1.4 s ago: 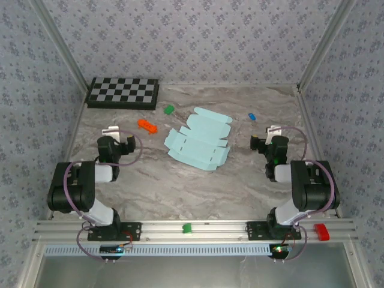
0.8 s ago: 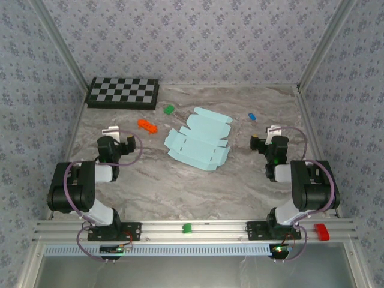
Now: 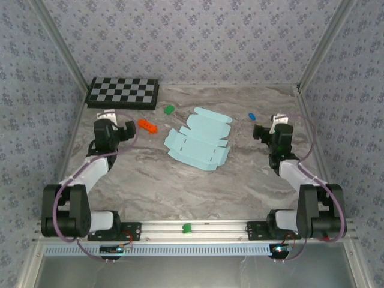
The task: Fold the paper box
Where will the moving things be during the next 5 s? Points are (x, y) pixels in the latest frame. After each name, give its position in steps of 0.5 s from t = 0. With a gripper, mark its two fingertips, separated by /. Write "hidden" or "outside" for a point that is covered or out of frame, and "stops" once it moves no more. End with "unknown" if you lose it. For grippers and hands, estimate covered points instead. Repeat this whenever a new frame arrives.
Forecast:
light blue paper box: (199, 140) (199, 140) (199, 140) (200, 142) (201, 144) (203, 147) (206, 149) (210, 151) (214, 153) (215, 151) (211, 151)
robot's left gripper: (108, 126)/(129, 123) (162, 121)/(169, 120) (180, 134)/(180, 134) (186, 148)/(186, 148) (197, 160)/(197, 160) (205, 139)/(205, 139) (197, 124)/(197, 124) (195, 135)/(195, 135) (195, 152)/(195, 152) (199, 160)/(200, 160) (189, 150)/(189, 150)
robot's right gripper: (260, 126)/(281, 129) (222, 127)/(239, 127) (213, 143)/(217, 143) (218, 148)/(219, 148) (224, 147)/(226, 147) (226, 139)/(227, 139) (214, 152)/(214, 152) (222, 156)/(222, 156) (230, 148)/(230, 149) (219, 136)/(219, 136) (227, 148)/(228, 148)

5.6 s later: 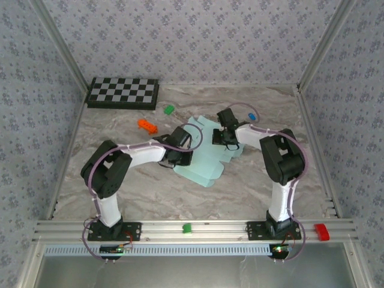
robot's left gripper: (188, 161)/(188, 161) (191, 161)/(192, 161) (185, 124)/(190, 124) (182, 120)/(189, 120) (181, 120)/(189, 120) (183, 121)/(190, 122) (188, 122)/(195, 122) (191, 119)/(198, 119) (173, 123)/(183, 124) (169, 138)/(179, 138) (175, 143)/(183, 142)
robot's right gripper: (218, 140)/(218, 140) (208, 137)/(208, 137) (209, 136)/(209, 136) (210, 140)/(210, 140) stops

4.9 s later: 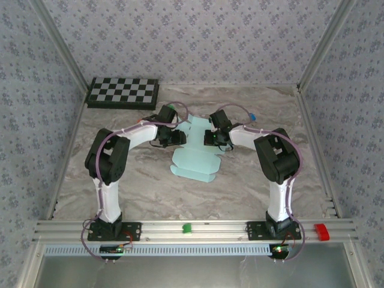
robot's left gripper: (174, 143)/(183, 142) (177, 141)/(184, 140) (186, 140)/(192, 140) (182, 139)/(189, 139) (191, 143)/(191, 143) (190, 157)/(190, 157) (186, 154)/(186, 154) (185, 150)/(186, 150) (189, 148)/(189, 148) stops
robot's right gripper: (208, 141)/(208, 141) (208, 141)/(208, 141) (208, 141)/(208, 141) (208, 141)/(208, 141) (208, 140)/(210, 140) (211, 137)/(213, 137) (211, 142)/(213, 142) (211, 134)/(218, 133) (217, 126)/(228, 124) (216, 125)/(226, 123) (215, 129)/(224, 128)

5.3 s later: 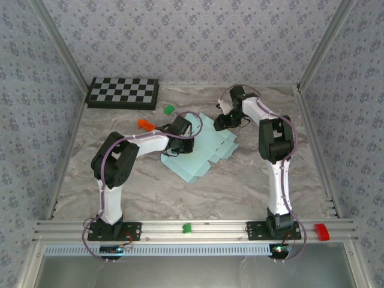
robot's left gripper: (190, 149)/(190, 149) (190, 149)/(190, 149) (189, 149)/(190, 149) (176, 150)/(181, 150) (178, 154)/(179, 154) (181, 154)/(181, 154) (182, 154)/(182, 154) (182, 154)/(185, 154) (164, 138)/(173, 136) (142, 131)/(152, 130) (157, 127)/(166, 127)
robot's right gripper: (216, 130)/(223, 128) (218, 127)/(221, 125) (218, 125)/(218, 125) (217, 118)/(217, 118) (211, 120)/(211, 120) (207, 123)/(207, 123) (206, 123)/(206, 123) stops

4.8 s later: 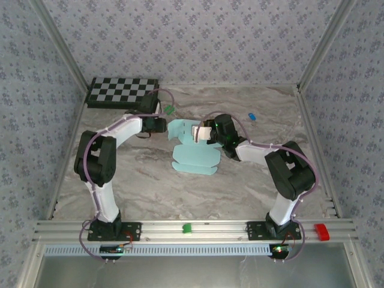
robot's left gripper: (152, 127)/(162, 127) (164, 128)/(171, 129) (172, 133)/(178, 135) (175, 133)/(181, 135) (177, 132)/(183, 134) (180, 131)/(185, 133) (180, 131)/(186, 134) (180, 131)/(187, 133) (181, 130)/(187, 133) (180, 129)/(186, 130) (180, 129)/(183, 129)

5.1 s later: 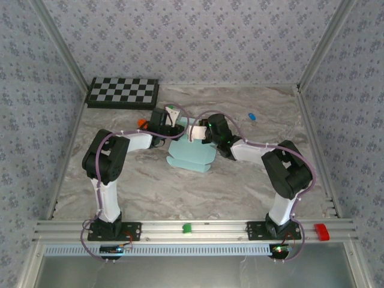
light blue paper box: (193, 144) (193, 145) (188, 145) (186, 143) (186, 144) (185, 144) (186, 143) (186, 142) (187, 141) stops
robot's left gripper: (180, 128)/(183, 129) (180, 129)/(181, 129) (173, 132)/(174, 133) (165, 132)/(166, 132) (163, 137)/(164, 137) (163, 138)/(164, 138) (163, 137)/(164, 137) stops
robot's right gripper: (200, 124)/(200, 124) (198, 123)/(198, 123) (196, 127)/(200, 114) (201, 113)/(214, 104) (207, 114)/(217, 111) (207, 115)/(208, 115) (206, 120)/(206, 120) (201, 122)/(201, 122) (196, 121)/(196, 121) (202, 122)/(203, 122) (212, 128)/(212, 128)

